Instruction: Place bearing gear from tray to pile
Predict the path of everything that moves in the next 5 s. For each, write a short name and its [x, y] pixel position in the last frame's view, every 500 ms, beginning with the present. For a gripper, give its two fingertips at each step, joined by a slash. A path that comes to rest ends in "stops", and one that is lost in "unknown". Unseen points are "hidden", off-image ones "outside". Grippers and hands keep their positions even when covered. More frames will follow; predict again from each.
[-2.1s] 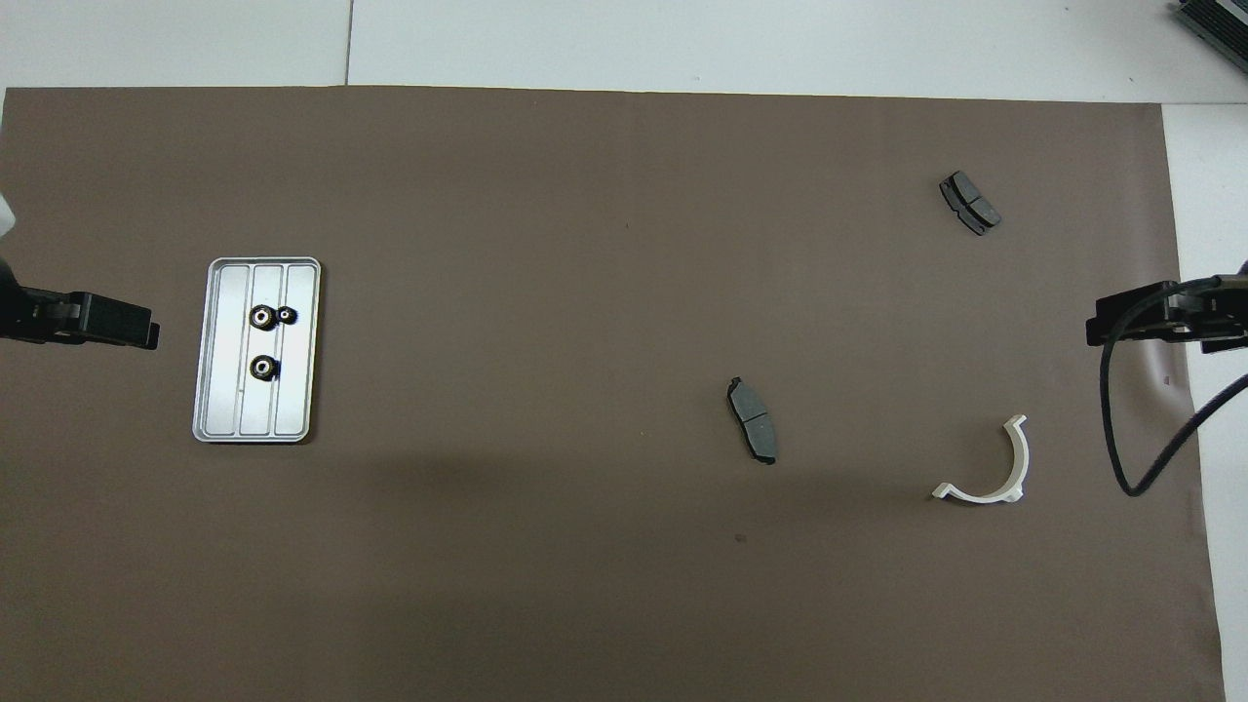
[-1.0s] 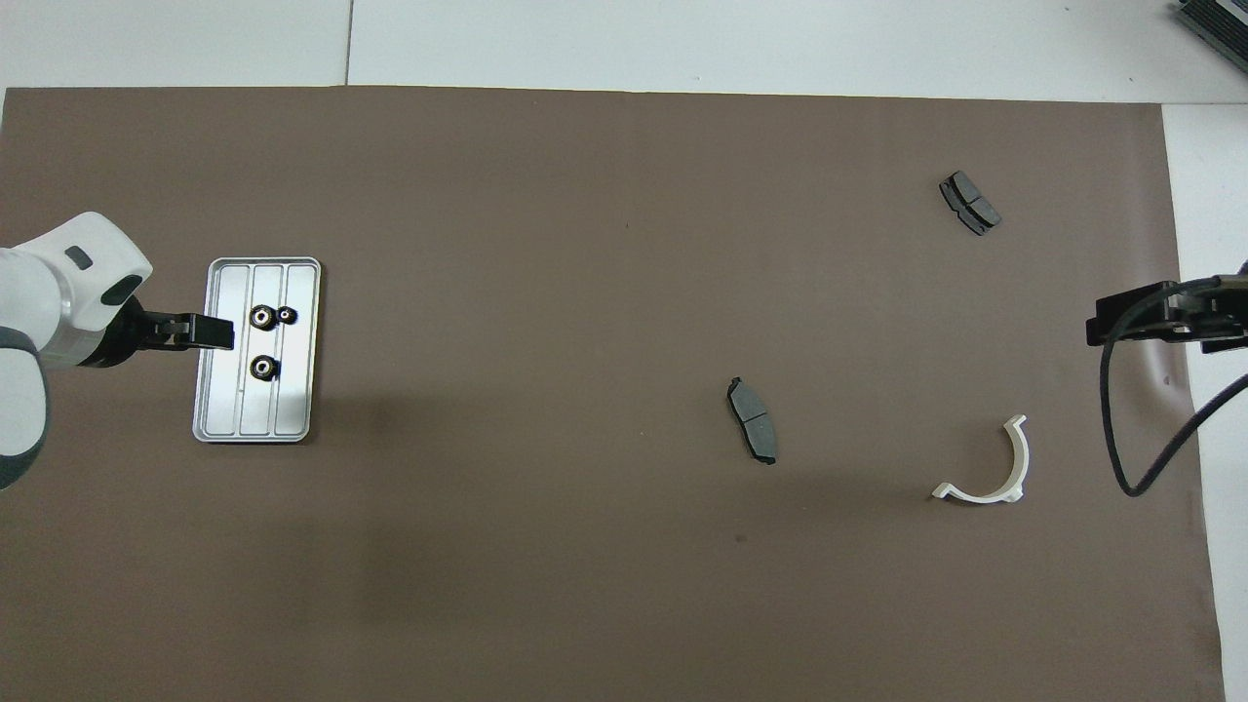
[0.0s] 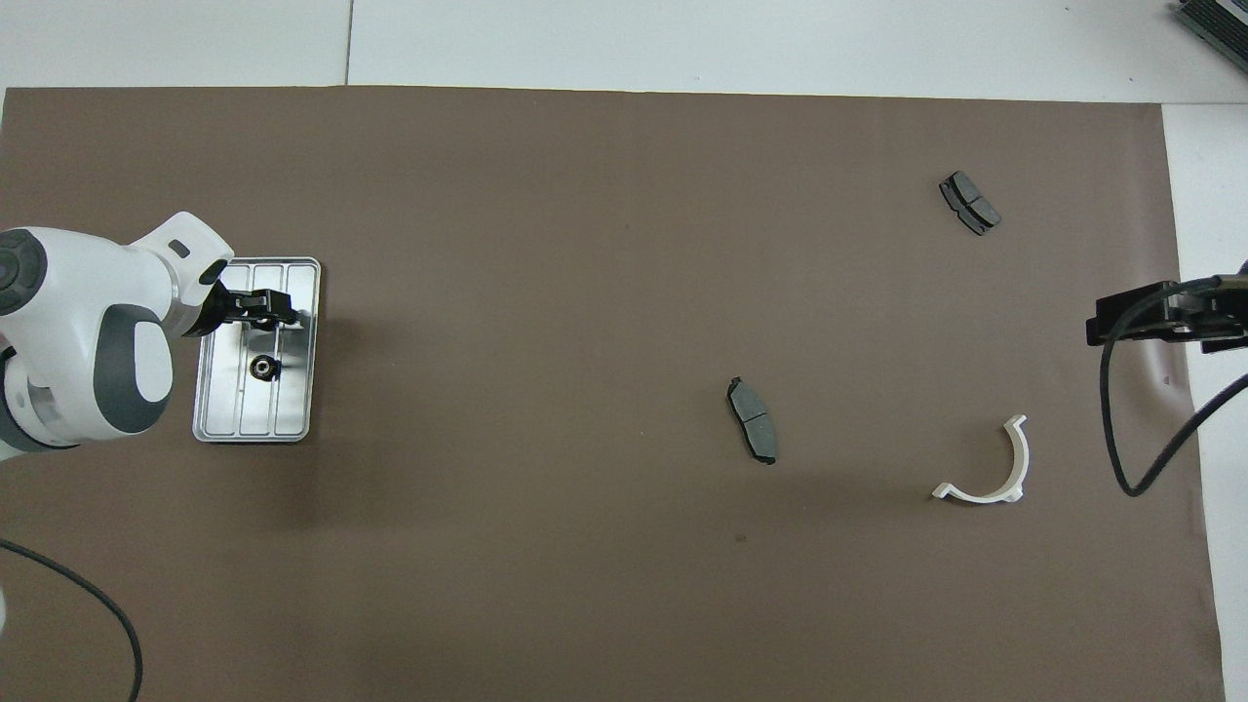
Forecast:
black bearing gear: [261, 316] [261, 316] [261, 316] [261, 316] [261, 316] [261, 316] [252, 298] [319, 282] [481, 296] hidden hidden
robot's left gripper: [281, 306]/[227, 311] [281, 300]/[239, 311] [279, 299]/[242, 310] [262, 300]/[232, 313] [265, 299]/[237, 312] [262, 300]/[240, 310] [256, 286]/[233, 296] [303, 257]/[279, 268] [490, 293]/[465, 301] [591, 330]/[565, 335] [625, 349]/[588, 354]
robot's right gripper: [1205, 339]/[1097, 332] [1205, 339]/[1097, 332] [1205, 339]/[1097, 332] [1205, 339]/[1097, 332] [1205, 339]/[1097, 332] [1205, 339]/[1097, 332] [1205, 339]/[1097, 332] [1205, 339]/[1097, 332] [1205, 339]/[1097, 332] [1205, 337]/[1097, 331] [1134, 308]/[1034, 305]

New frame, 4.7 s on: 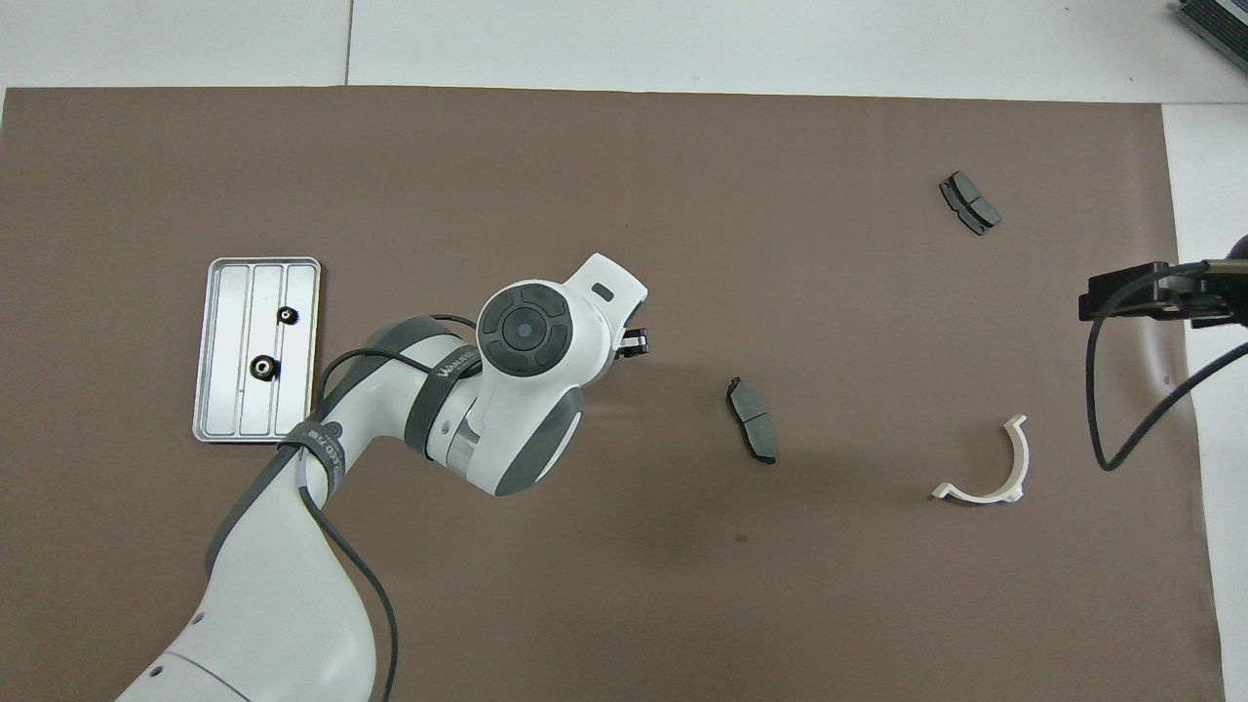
small black bearing gear: [287, 314] [287, 314] [287, 314] [287, 314] [287, 314] [287, 314] [287, 314] [287, 314] [284, 304] [313, 277] [468, 296]
robot's left gripper: [611, 347]/[586, 351] [626, 337]/[567, 345] [432, 256]/[364, 271] [302, 273]/[239, 276] [297, 299]/[248, 300] [297, 311]/[259, 312] [298, 318]/[267, 320] [291, 321]/[277, 322] [288, 313]/[273, 315] [286, 272]/[271, 274] [467, 300]/[452, 304]
robot's right gripper: [1193, 313]/[1088, 306] [1052, 288]/[959, 287] [825, 291]/[744, 284] [691, 336]/[617, 329] [642, 362]/[574, 361] [635, 362]/[575, 364] [630, 366]/[586, 368] [620, 364]/[595, 365] [646, 331]/[621, 329] [808, 281]/[779, 280] [943, 299]/[916, 303]

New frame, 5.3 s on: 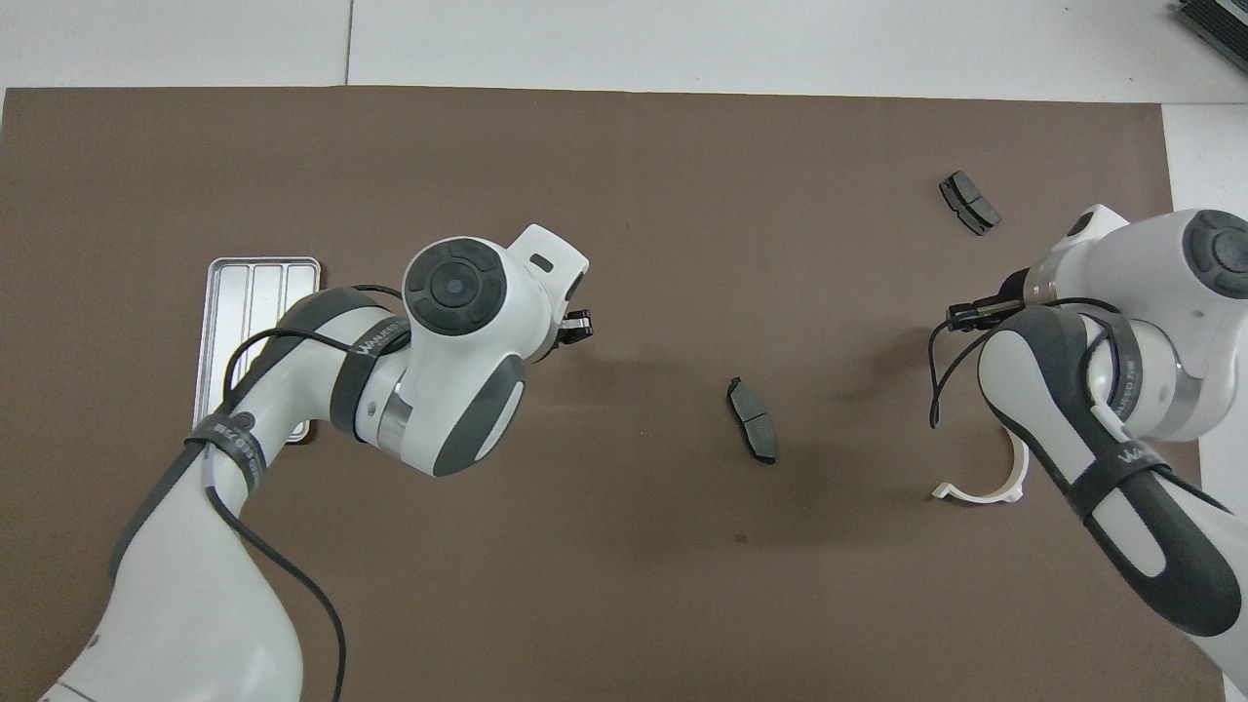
small black bearing gear: [579, 331] hidden hidden [597, 363] [597, 363] [597, 363] hidden hidden hidden hidden hidden
black bearing gear: hidden [263, 367] [263, 367] hidden [263, 367] [263, 367] [263, 367] [263, 367] [263, 367] [263, 363] [246, 316]
robot's left gripper: [553, 338]/[539, 340] [610, 363]/[590, 365] [629, 350]/[561, 359] [420, 258]/[353, 280] [305, 299]/[234, 309] [289, 347]/[228, 354] [276, 355]/[229, 361] [277, 360]/[238, 365] [272, 362]/[246, 366] [270, 357]/[244, 360] [252, 313]/[224, 316]
robot's right gripper: [977, 317]/[952, 321] [966, 319]/[942, 322] [966, 326]/[931, 331] [976, 302]/[909, 307] [846, 301]/[774, 296] [695, 333]/[621, 326] [637, 355]/[569, 349] [629, 362]/[575, 358] [622, 363]/[580, 361] [615, 365]/[586, 363] [610, 361]/[594, 359]

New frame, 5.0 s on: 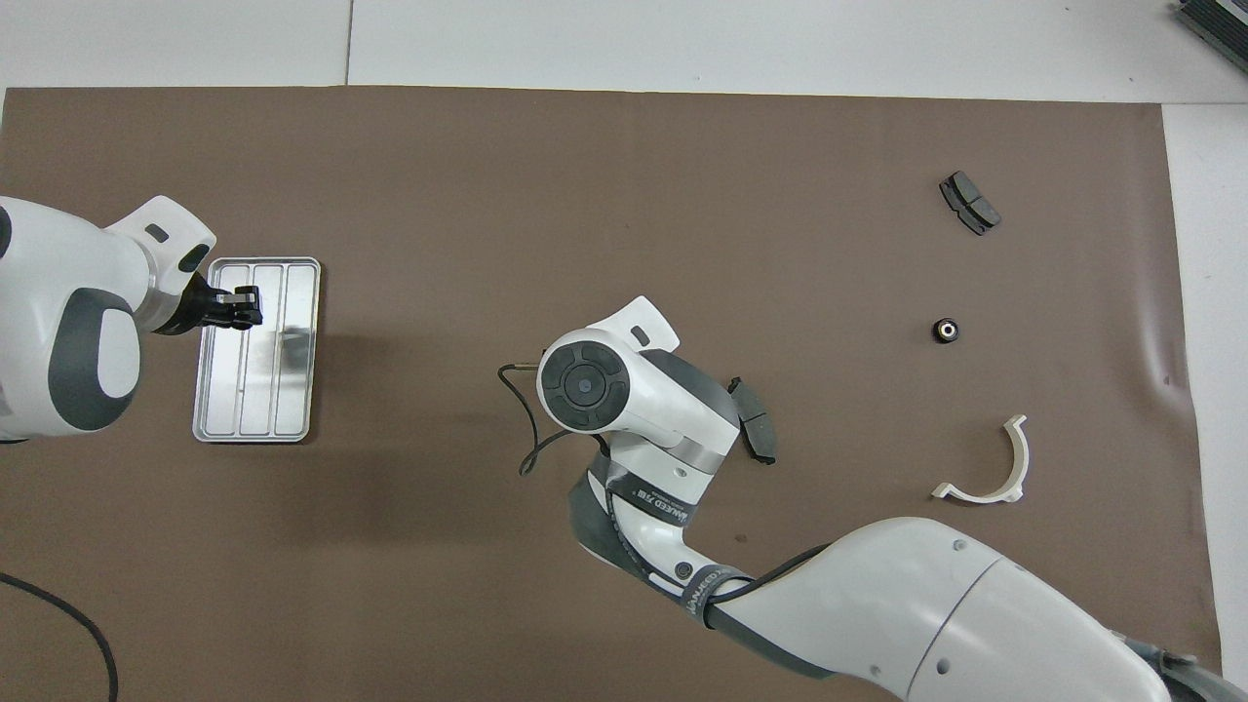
black bearing gear: [246, 316] [382, 308] [567, 353] hidden [595, 371] [595, 371] [595, 371] [595, 371] hidden hidden hidden
robot's left gripper: [252, 313]/[224, 316] [390, 311]/[362, 317] [549, 348]/[522, 351] [614, 368]/[585, 369] [546, 280]/[472, 295] [288, 227]/[202, 245] [183, 303]/[83, 318] [169, 316]/[69, 333] stops
robot's right gripper: [610, 361]/[594, 359] [695, 298]/[677, 296] [869, 258]/[851, 258] [899, 263]/[883, 263] [896, 258]/[880, 258] [914, 250]/[860, 248] [852, 275]/[780, 271] [704, 347]/[631, 337] [643, 378]/[575, 377] [635, 368]/[569, 372] [631, 367]/[568, 371]

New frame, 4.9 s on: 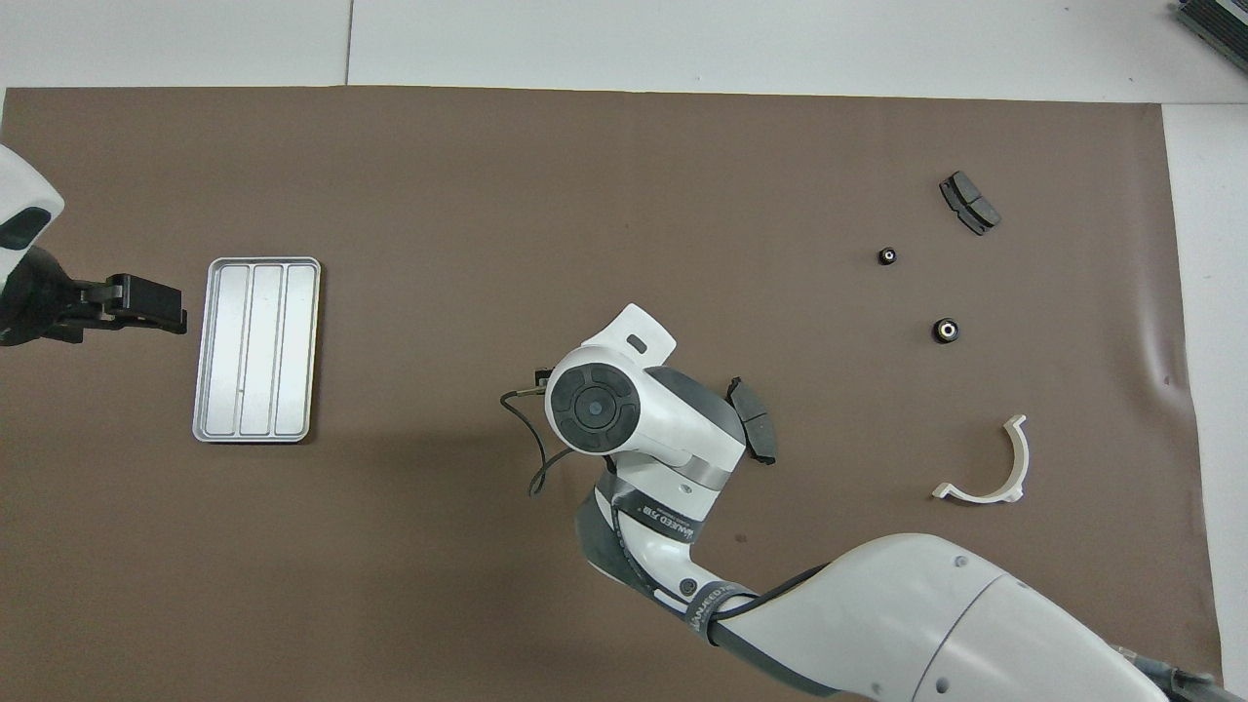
robot's right gripper: [633, 367]/[567, 371] [624, 368]/[576, 372] [612, 368]/[587, 369] [613, 367]/[588, 369] [684, 322]/[657, 321] [857, 288]/[829, 289] [892, 320]/[866, 322] [890, 340]/[865, 342] [938, 311]/[868, 311] [1055, 275]/[971, 267] [1212, 317]/[1109, 300]

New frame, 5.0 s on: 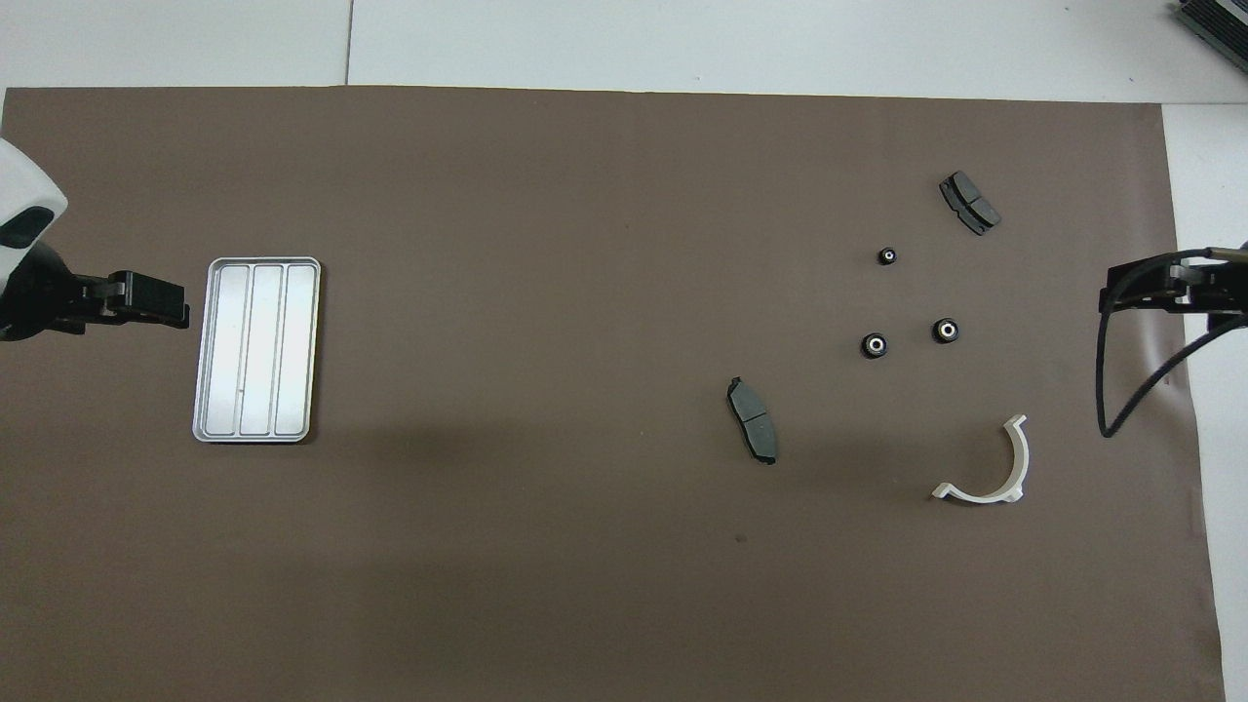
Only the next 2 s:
robot's right gripper: [1212, 317]/[1109, 300] [1226, 343]/[1120, 329] [1219, 347]/[1109, 332] stops

